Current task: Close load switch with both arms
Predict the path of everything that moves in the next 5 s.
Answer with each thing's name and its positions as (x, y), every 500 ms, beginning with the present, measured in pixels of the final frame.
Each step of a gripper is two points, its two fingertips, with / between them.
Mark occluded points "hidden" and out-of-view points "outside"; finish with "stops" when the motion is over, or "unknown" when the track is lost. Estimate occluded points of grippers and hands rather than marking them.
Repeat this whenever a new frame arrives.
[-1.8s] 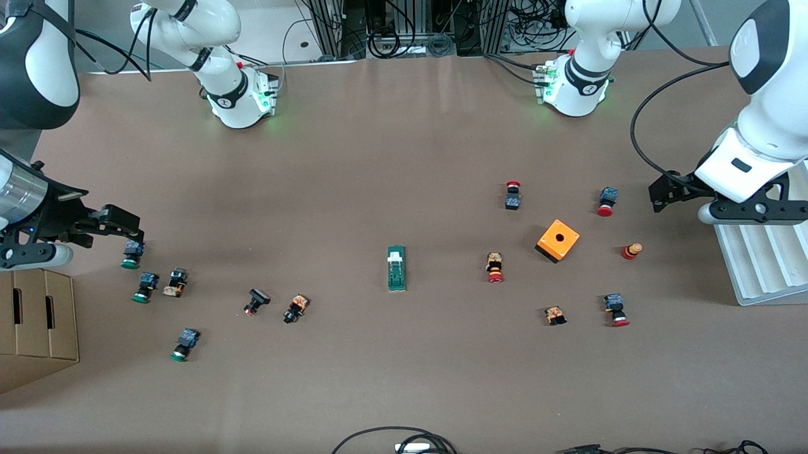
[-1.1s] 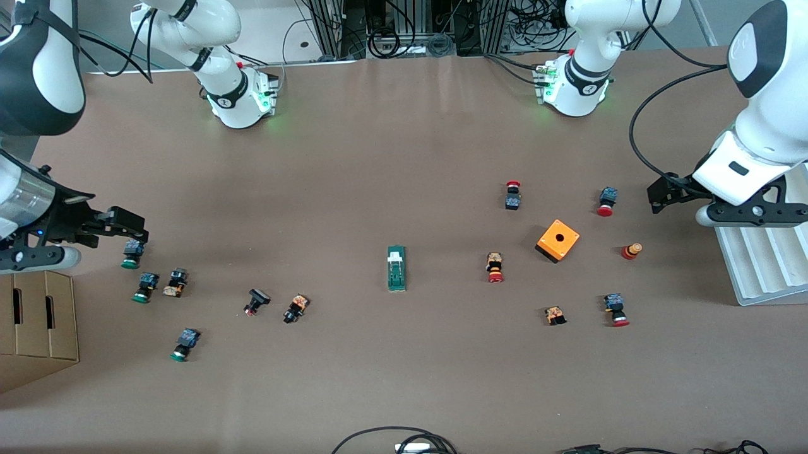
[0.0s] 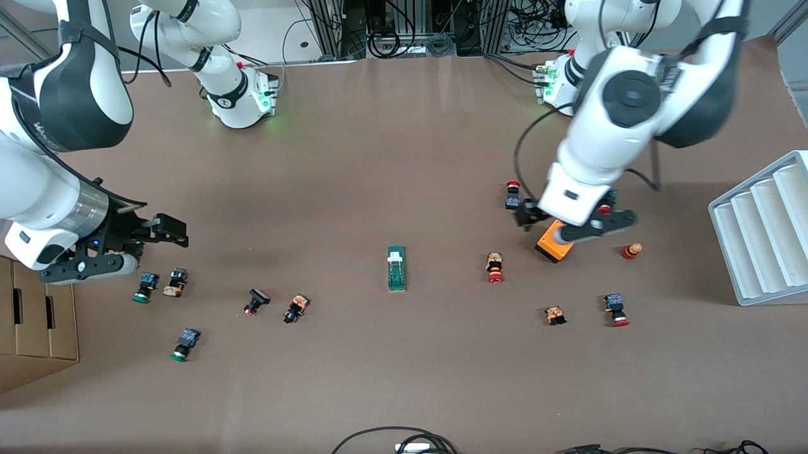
robot's left gripper: (526, 228)/(568, 217) (470, 227)/(508, 212) (428, 231)/(463, 217) (400, 236)/(433, 226) (387, 235)/(420, 230) (385, 236)/(416, 230) (379, 247)/(411, 242) stops
robot's right gripper: (142, 251)/(186, 244) (158, 260)/(199, 257) (164, 271)/(205, 268) (198, 270)/(239, 265) (221, 277)/(257, 275) (233, 282)/(269, 280) (241, 279)/(276, 280) (261, 270)/(296, 274) (282, 269)/(316, 275) (297, 259)/(327, 267) (314, 253)/(342, 265)

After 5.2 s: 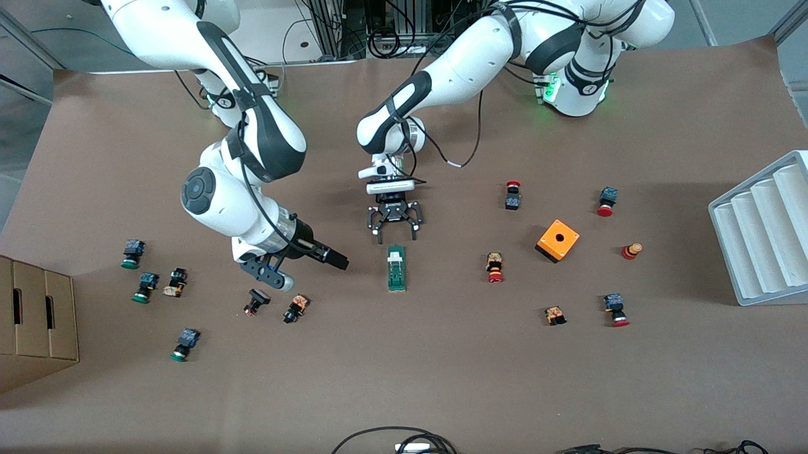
robot's right gripper: (317, 253)/(345, 265) (340, 251)/(366, 265) (349, 258)/(374, 272) (358, 253)/(379, 270) (362, 250)/(382, 266) (374, 248)/(392, 263) (382, 246)/(396, 258) stops

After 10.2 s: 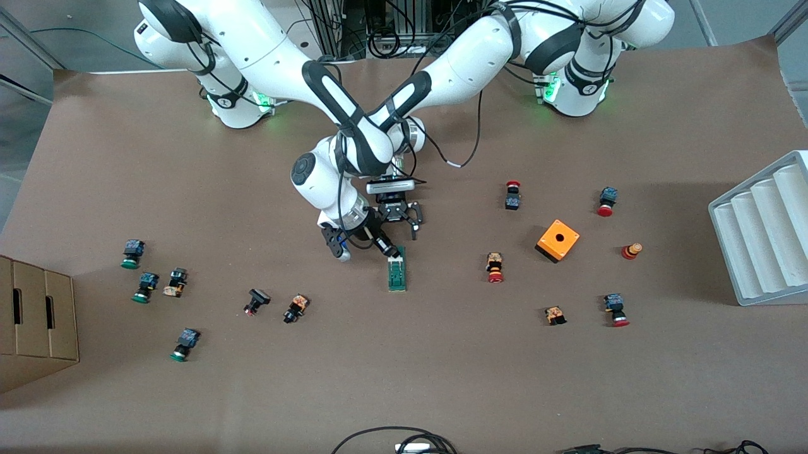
robot's right gripper: (395, 251)/(398, 255) (394, 252)/(397, 257) (394, 256)/(397, 260) (394, 257)/(397, 261) (395, 259)/(397, 262) (395, 260)/(397, 263) (395, 262)/(397, 266) stops

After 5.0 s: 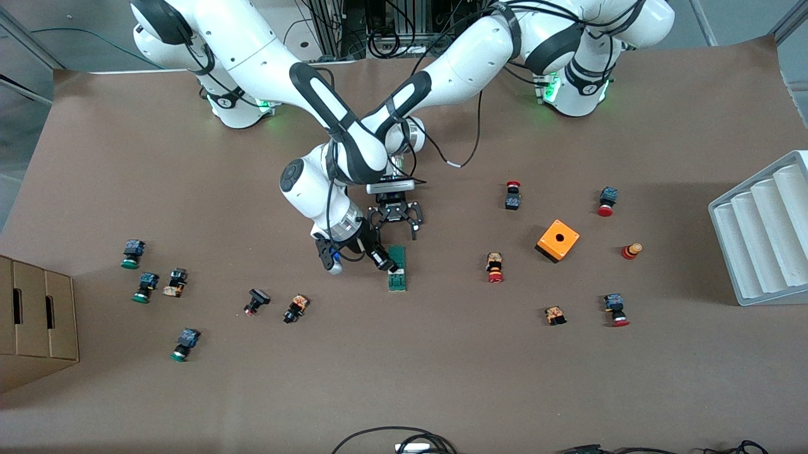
robot's right gripper: (394, 267)/(396, 270) (396, 269)/(397, 272) (398, 271)/(399, 274) (399, 273)/(400, 275) (398, 276)/(399, 279) (398, 280)/(399, 282) stops

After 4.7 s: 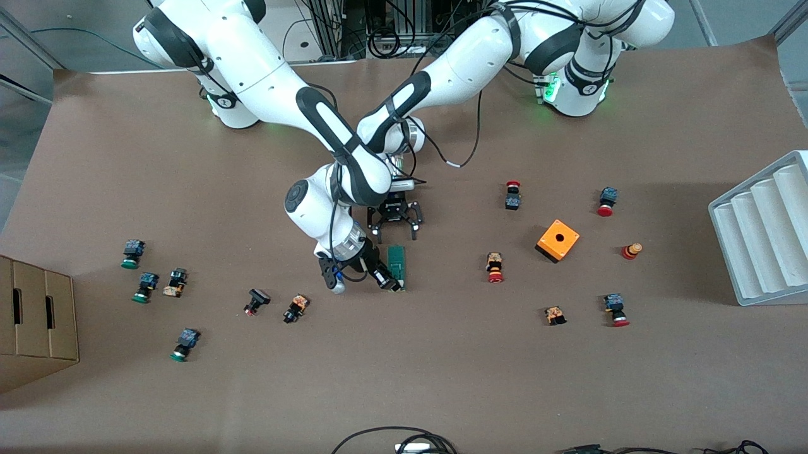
robot's right gripper: (397, 286)/(398, 288) (397, 287)/(398, 289) (397, 287)/(398, 289) (397, 285)/(402, 292) (397, 276)/(409, 296) (401, 270)/(413, 290) (391, 263)/(403, 284) (339, 261)/(358, 279) (276, 261)/(306, 275) (206, 265)/(244, 271) (150, 258)/(192, 259)

